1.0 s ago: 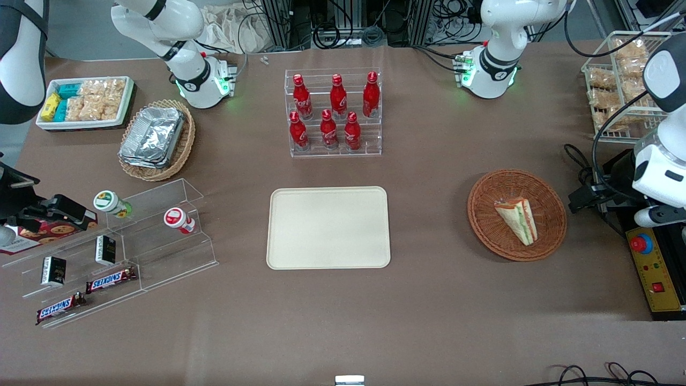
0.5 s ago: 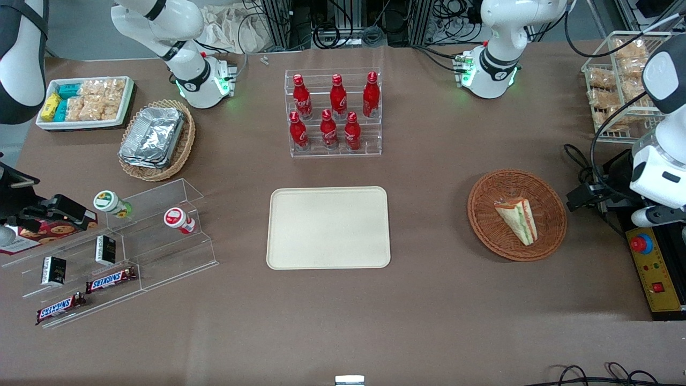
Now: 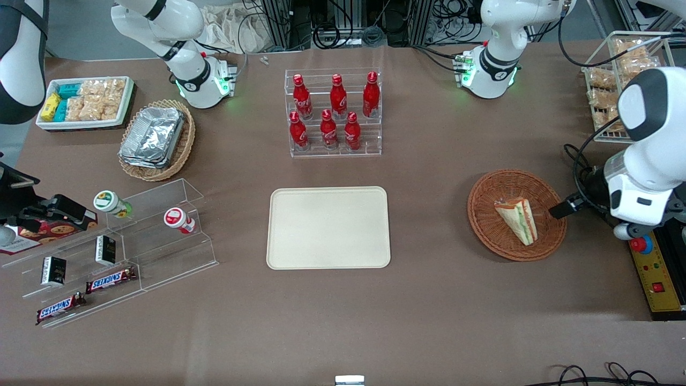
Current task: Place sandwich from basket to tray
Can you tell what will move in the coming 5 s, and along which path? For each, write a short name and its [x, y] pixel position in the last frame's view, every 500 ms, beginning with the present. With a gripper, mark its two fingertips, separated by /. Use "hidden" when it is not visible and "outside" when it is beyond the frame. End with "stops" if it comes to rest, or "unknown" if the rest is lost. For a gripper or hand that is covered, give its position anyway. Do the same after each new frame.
wrapped triangular sandwich: [519, 219] [519, 219] [519, 219] [519, 219] [524, 219] [543, 213] [535, 204] [449, 211] [390, 220] [375, 222] [373, 221]
gripper: [554, 215]/[583, 197] [526, 219]/[550, 202] [516, 213]/[538, 197] [509, 217]/[529, 202] [514, 216]/[522, 210] [542, 206]/[547, 203] [538, 192]/[546, 189] [434, 196]/[441, 195] [383, 209]/[389, 209] [370, 211]/[376, 211] [363, 213]/[387, 212]

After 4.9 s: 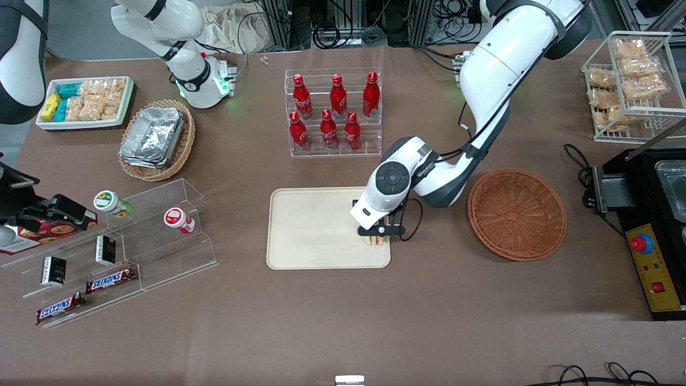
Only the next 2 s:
gripper: [364, 212]/[386, 212] [369, 221]/[399, 214] [432, 223]/[467, 212] [511, 212]/[548, 201] [554, 196]/[593, 196]

